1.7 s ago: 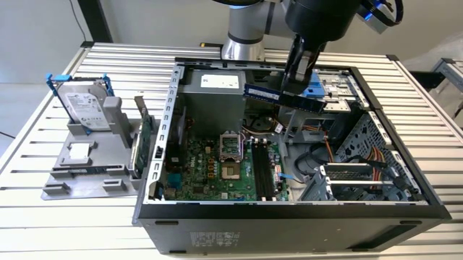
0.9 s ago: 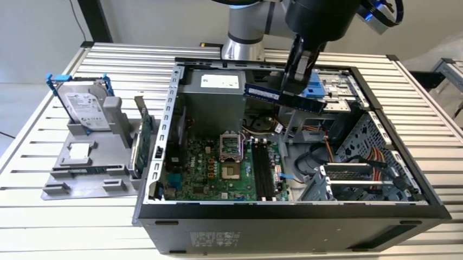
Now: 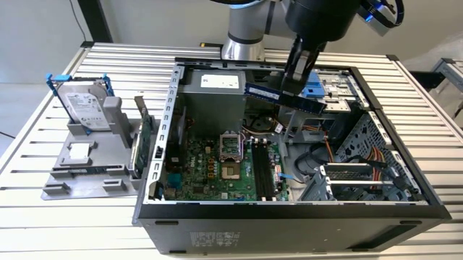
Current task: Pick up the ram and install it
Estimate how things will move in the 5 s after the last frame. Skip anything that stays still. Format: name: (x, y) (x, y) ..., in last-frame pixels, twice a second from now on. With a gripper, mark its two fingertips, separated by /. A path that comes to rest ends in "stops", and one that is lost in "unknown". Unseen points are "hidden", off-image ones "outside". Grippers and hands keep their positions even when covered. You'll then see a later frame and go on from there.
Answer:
blue RAM stick: (285, 99) (286, 100) (286, 101) (287, 102) (287, 103) (289, 105) (290, 106) stops
gripper: (285, 100)/(285, 100) (286, 101)/(286, 101) (286, 102)/(286, 102) (287, 103)/(287, 103) (288, 104)/(288, 104) (288, 105)/(288, 105) (289, 106)/(289, 106) stops

